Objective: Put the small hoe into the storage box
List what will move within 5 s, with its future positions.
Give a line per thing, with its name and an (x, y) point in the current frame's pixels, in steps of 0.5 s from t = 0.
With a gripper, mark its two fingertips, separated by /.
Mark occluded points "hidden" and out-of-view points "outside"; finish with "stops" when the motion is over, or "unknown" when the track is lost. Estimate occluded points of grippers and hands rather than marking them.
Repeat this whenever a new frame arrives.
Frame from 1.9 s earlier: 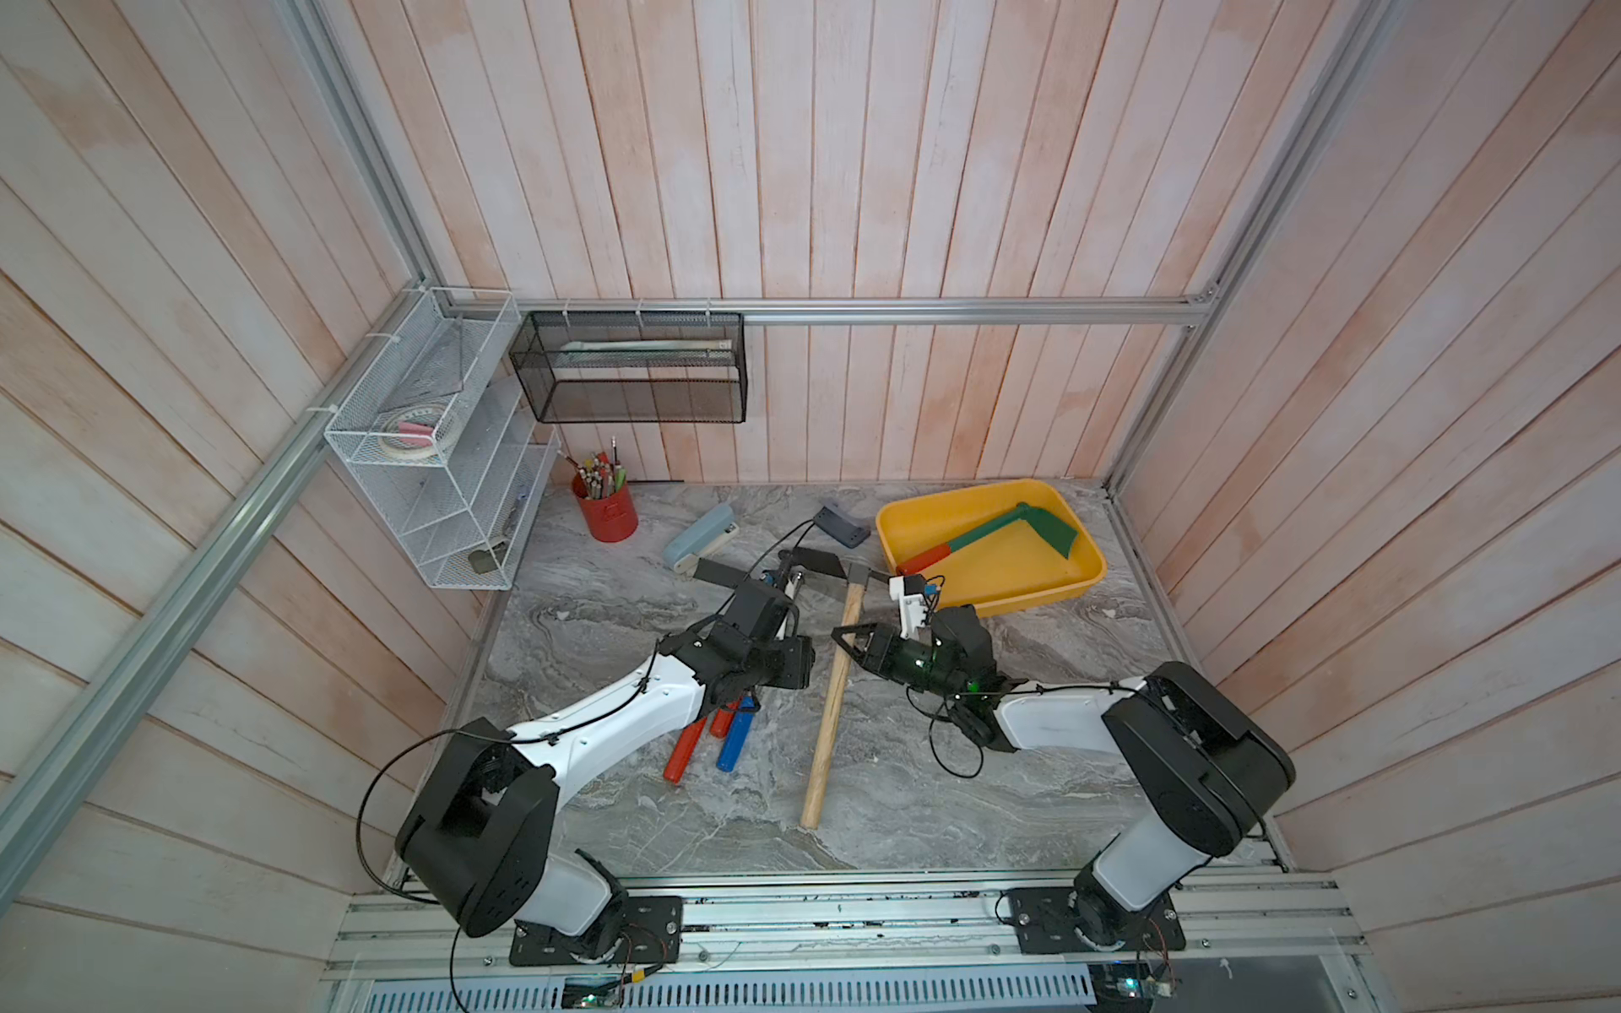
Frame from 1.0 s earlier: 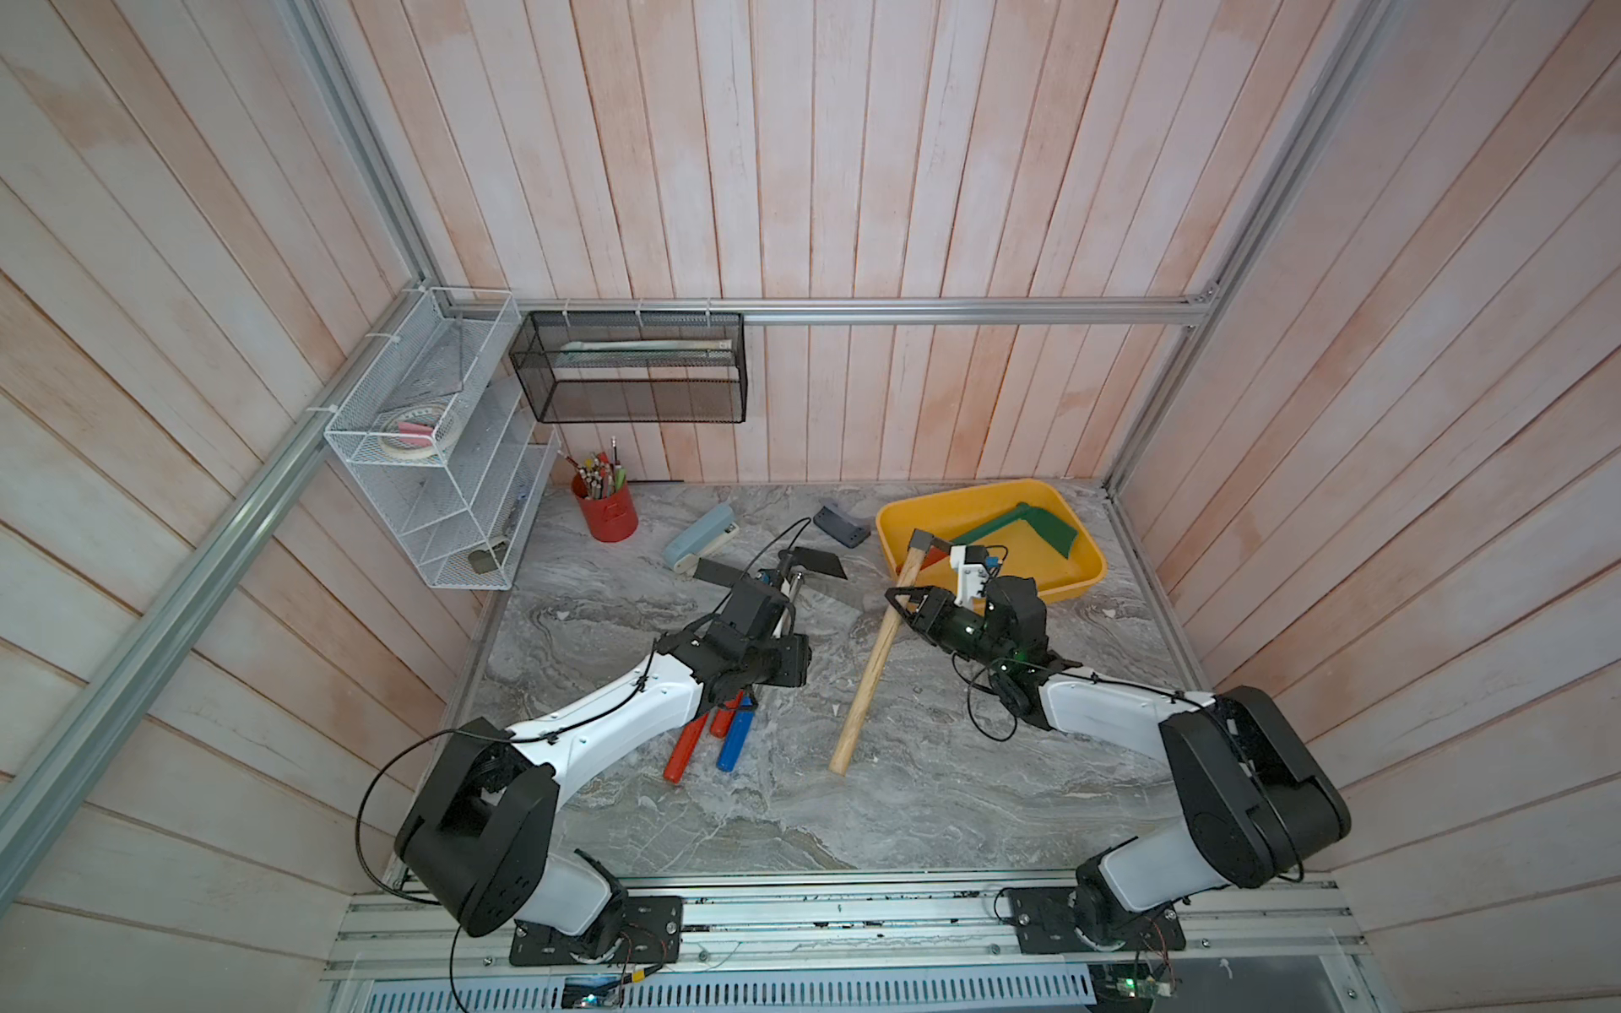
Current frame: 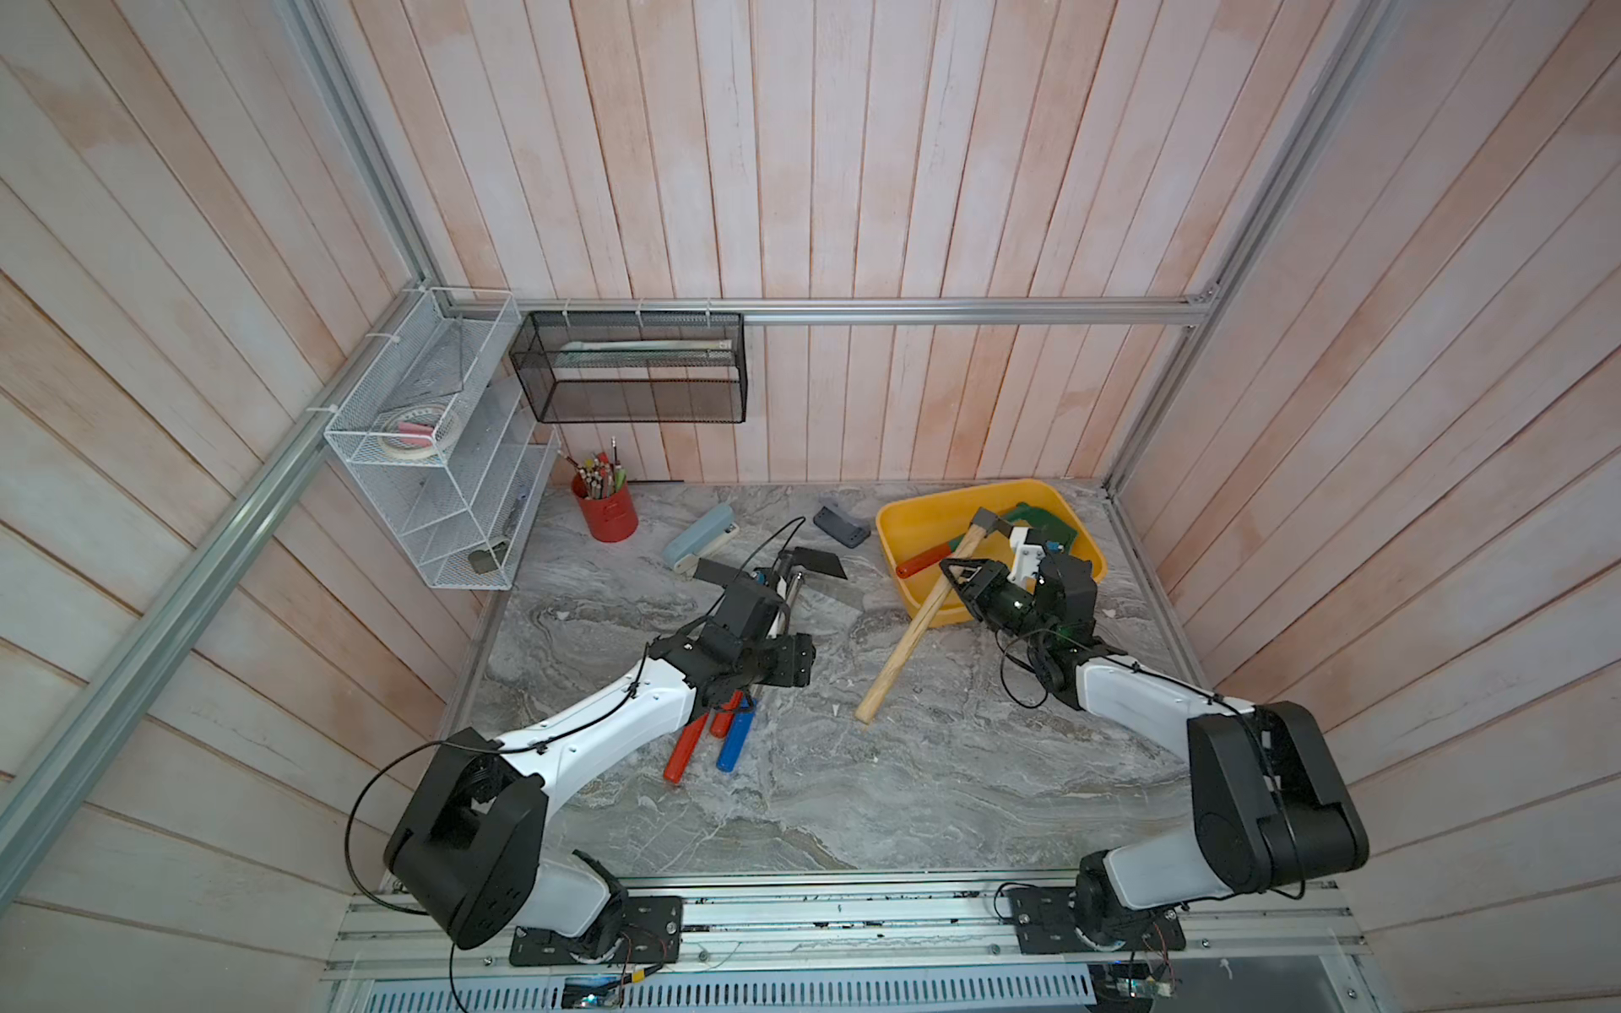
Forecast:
wooden-handled hoe: (927, 610) (949, 585) (961, 573) (966, 560) (971, 553) stops
robot's left gripper: (765, 650)/(813, 654) (756, 648)/(815, 653) (753, 652)/(812, 656) (748, 655)/(808, 660) (744, 660)/(803, 664) stops
robot's right gripper: (944, 562)/(949, 571) (969, 539)/(973, 550) (983, 535)/(986, 547) (993, 526)/(995, 538) stops

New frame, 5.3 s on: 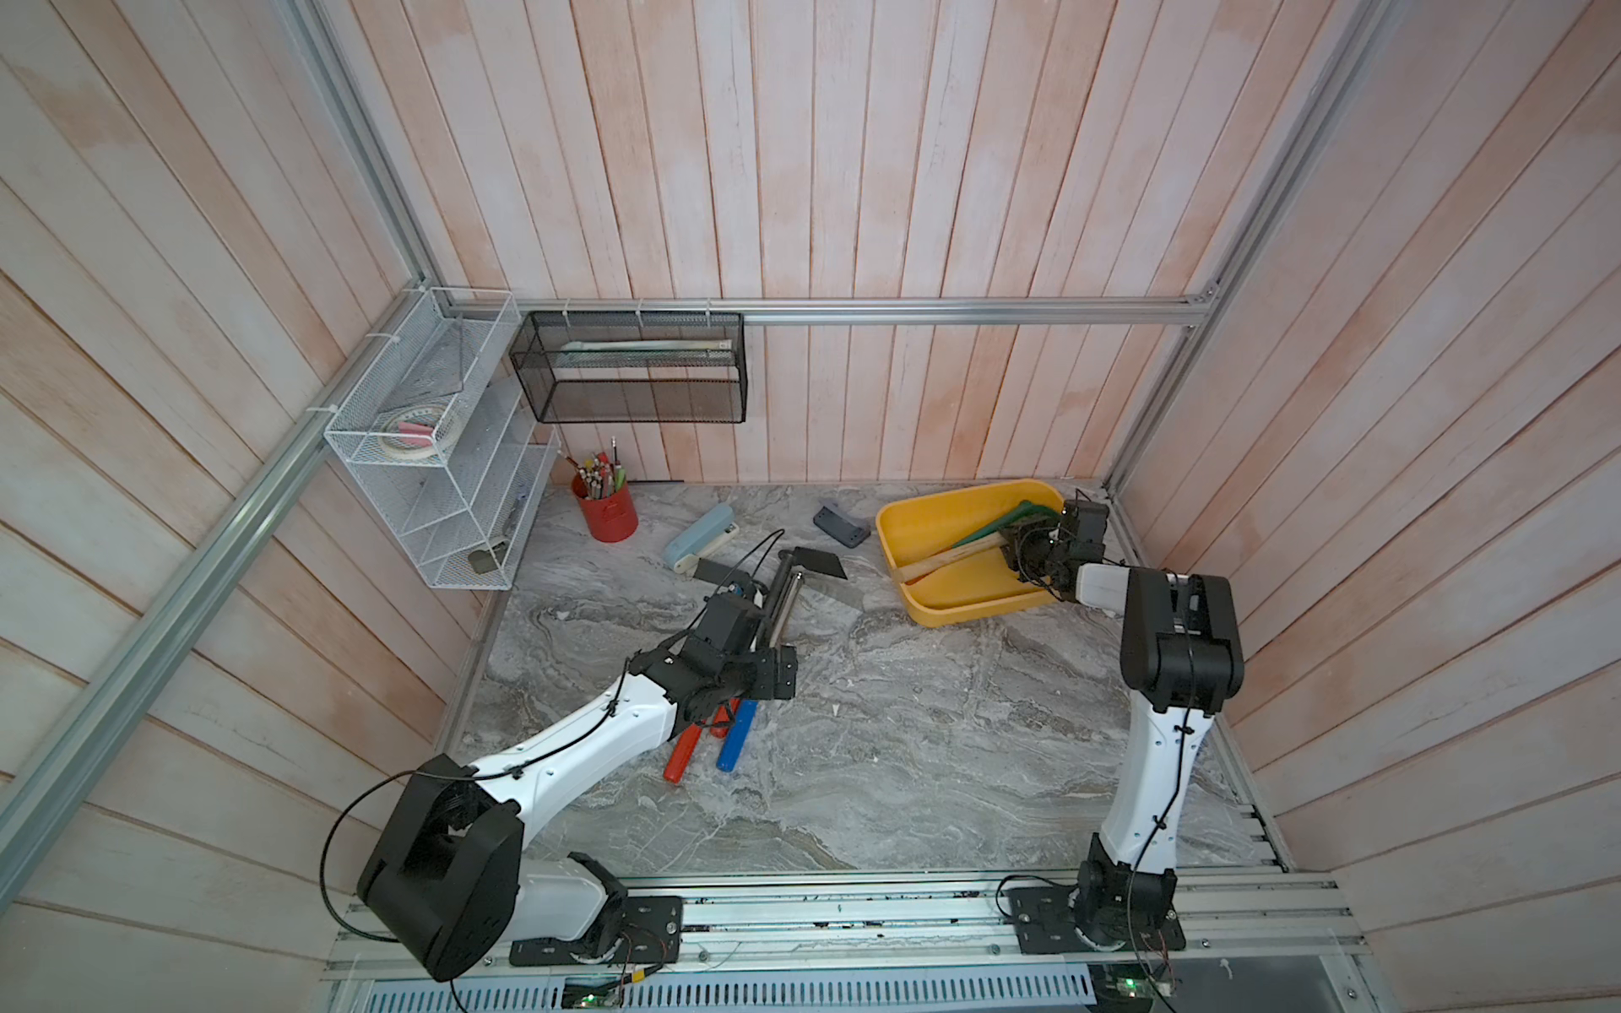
robot's right gripper: (999, 528)/(1000, 541) (999, 526)/(1000, 542) (1000, 516)/(1002, 541) (1002, 517)/(1004, 543) (1005, 517)/(1007, 544) (1009, 514)/(1013, 541) (1009, 513)/(1016, 539) (1000, 519)/(1014, 542) (988, 531)/(1014, 554) (974, 561)/(1005, 580) (956, 586)/(987, 602)

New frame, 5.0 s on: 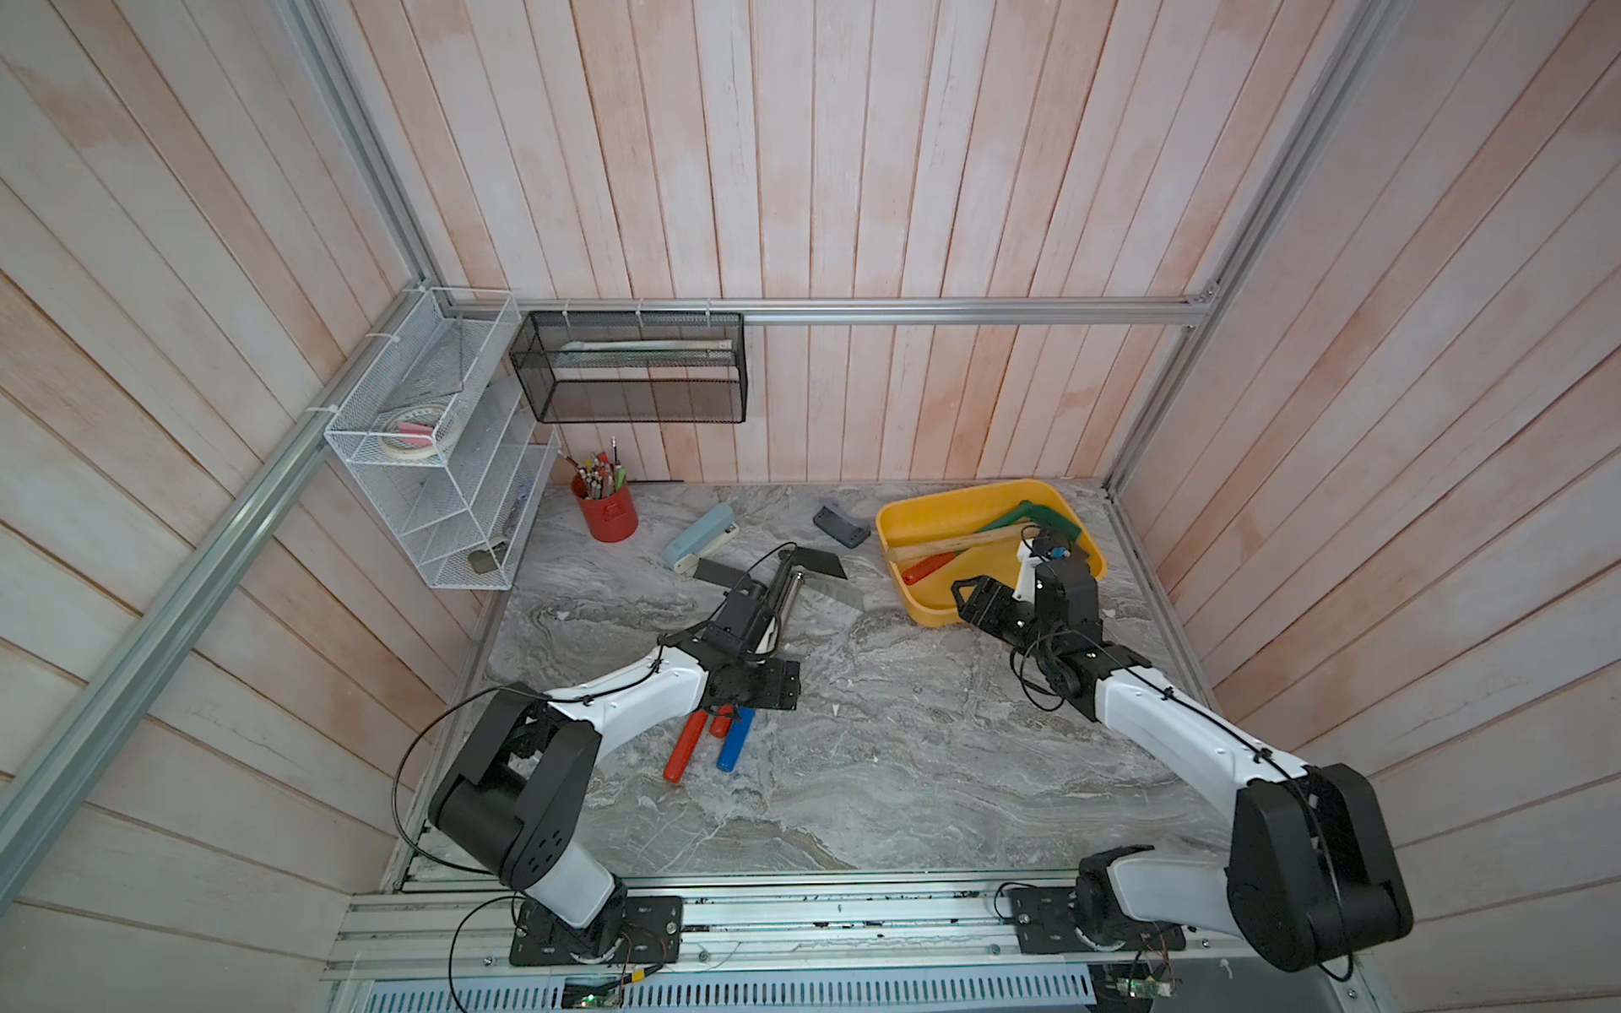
robot's right gripper: (956, 585)/(988, 602) (956, 584)/(986, 601) (956, 584)/(986, 601) (955, 584)/(986, 601) (954, 585)/(984, 603) (952, 585)/(982, 603) (950, 587)/(979, 605) (948, 590)/(976, 608) (943, 592)/(971, 610) (929, 599)/(957, 616) (909, 608)/(936, 625)

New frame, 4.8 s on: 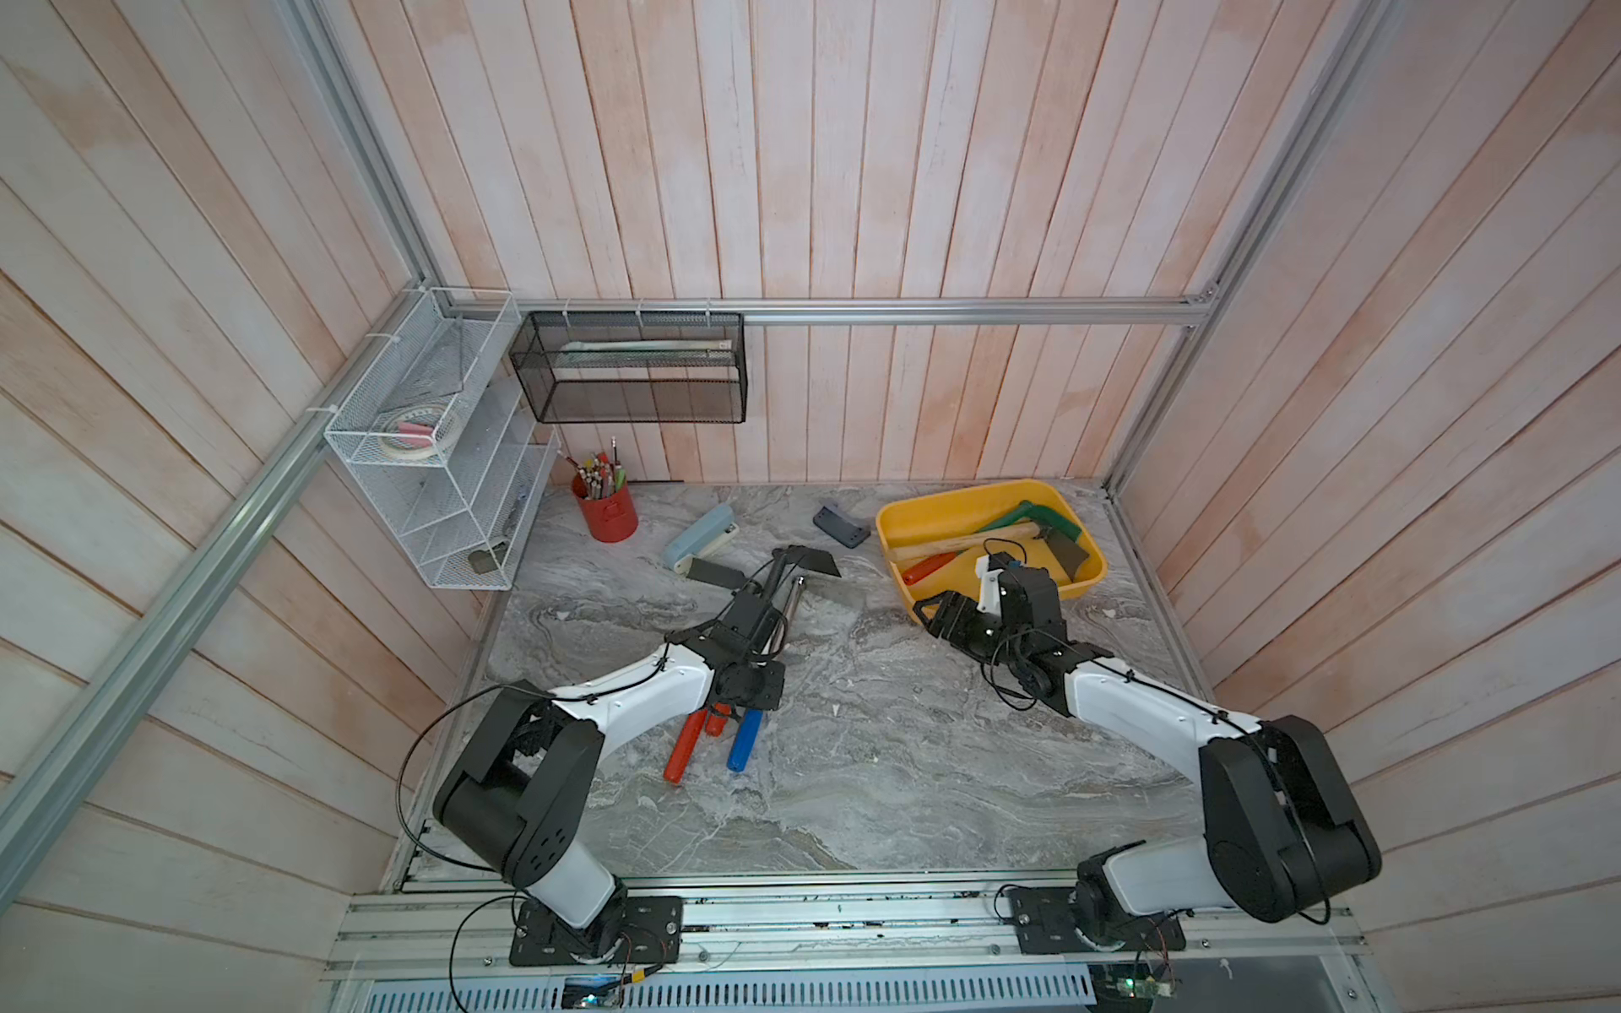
robot's right gripper: (916, 606)/(943, 623) (899, 610)/(926, 626) (878, 611)/(904, 627) (844, 617)/(868, 634) (814, 622)/(834, 641) (789, 632)/(808, 651) (775, 636)/(794, 656) (769, 637)/(786, 656) stops

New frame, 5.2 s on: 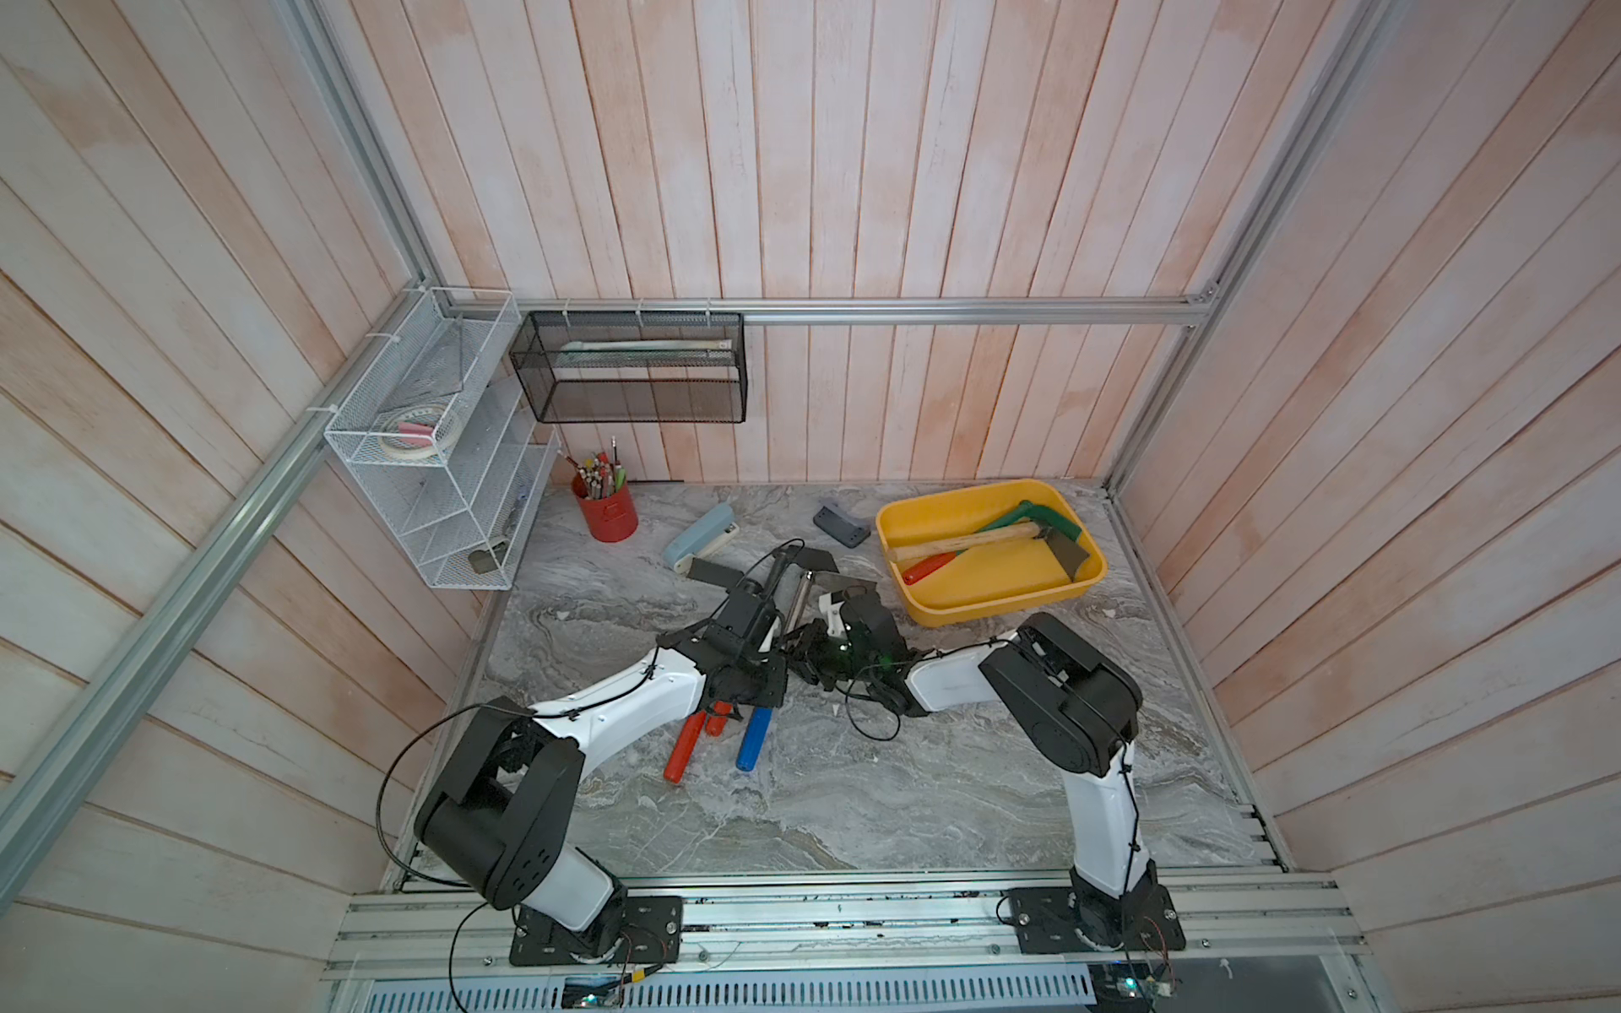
blue-handled metal hoe: (783, 666) (785, 669) (790, 669) (796, 663) (810, 650) (832, 635) (865, 617) (895, 603) (922, 591) (944, 582) (963, 575)
robot's left gripper: (768, 685)/(781, 687) (765, 687)/(783, 689) (755, 682)/(792, 685) (752, 676)/(794, 680) (764, 669)/(807, 673) (763, 663)/(812, 668) (746, 660)/(797, 663) stops
robot's right gripper: (767, 646)/(773, 654) (767, 648)/(774, 655) (772, 649)/(779, 655) (777, 640)/(784, 645) (795, 631)/(803, 636) (830, 615)/(836, 621) (862, 597)/(868, 604) (890, 586)/(895, 593) (919, 573)/(923, 582) (949, 560)/(951, 569) (970, 553)/(972, 562)

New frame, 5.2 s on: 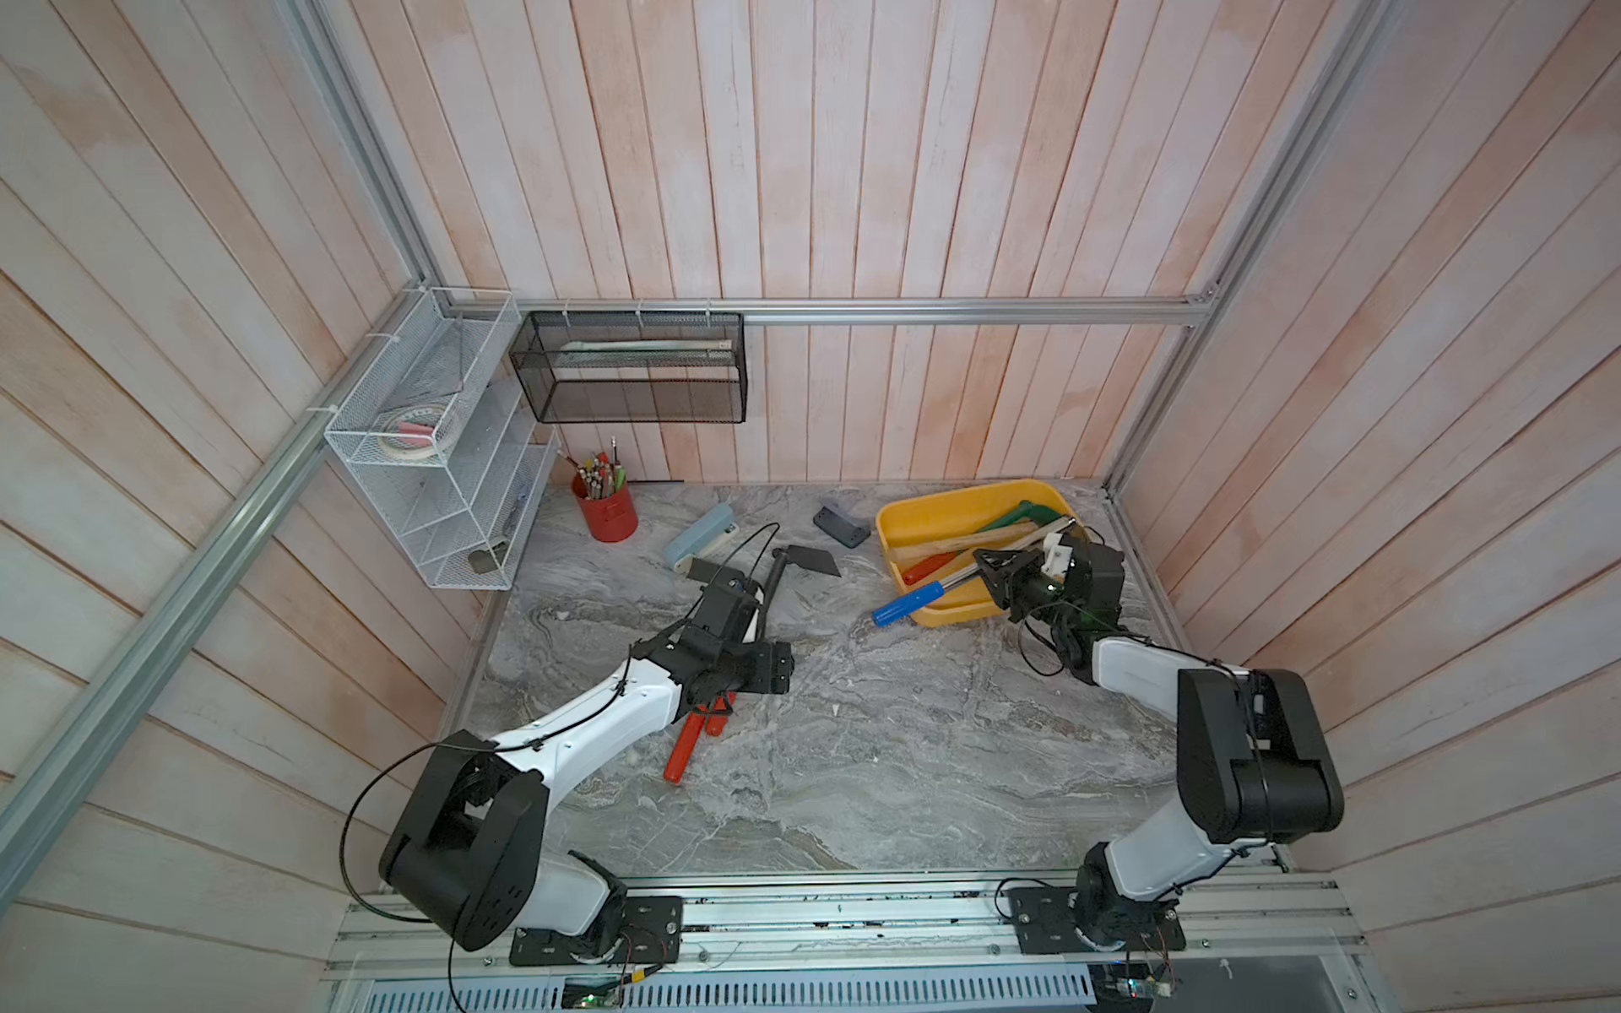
blue-handled metal hoe: (970, 572) (977, 565) (981, 559) (983, 556) stops
robot's right gripper: (976, 553)/(978, 563) (982, 549)/(982, 559) (988, 541)/(987, 552) (993, 547)/(992, 558) (993, 539)/(992, 550) (993, 535)/(992, 546) stops

